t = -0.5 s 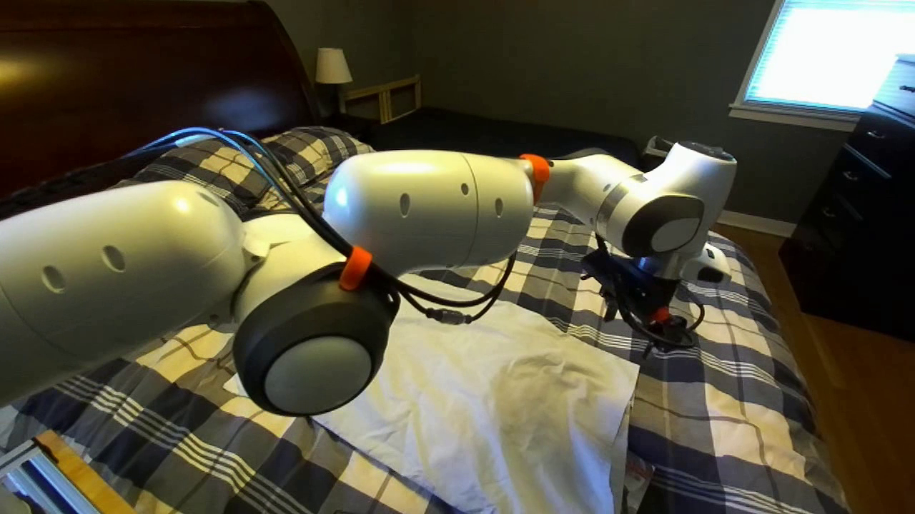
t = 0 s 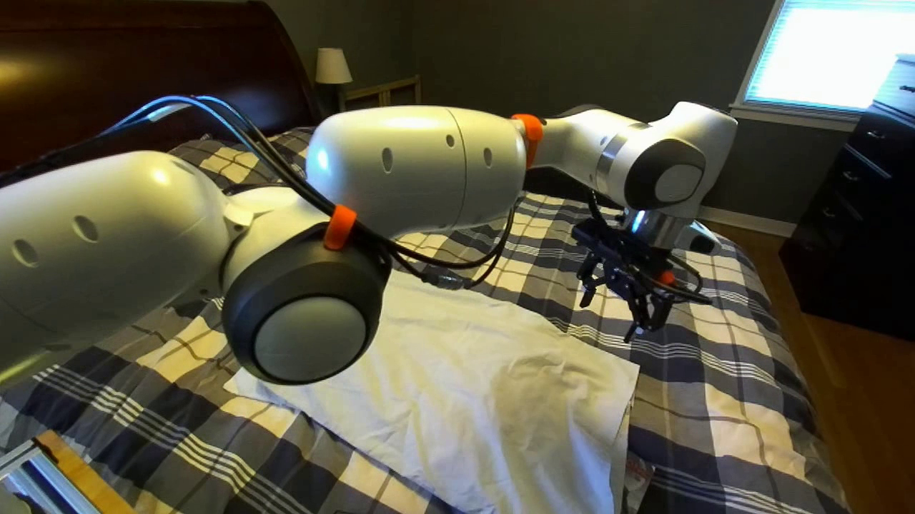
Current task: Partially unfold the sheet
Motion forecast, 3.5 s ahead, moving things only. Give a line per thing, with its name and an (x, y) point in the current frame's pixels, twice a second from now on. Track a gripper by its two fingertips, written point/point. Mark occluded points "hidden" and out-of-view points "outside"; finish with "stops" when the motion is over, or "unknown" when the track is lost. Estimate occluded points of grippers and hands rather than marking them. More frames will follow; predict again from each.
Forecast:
gripper: (629, 342)/(587, 311) (627, 339)/(585, 308) (646, 318)/(597, 290) (635, 301)/(585, 276) (588, 286)/(543, 264) (561, 270)/(519, 251) (558, 258)/(518, 240) (564, 245)/(520, 227)

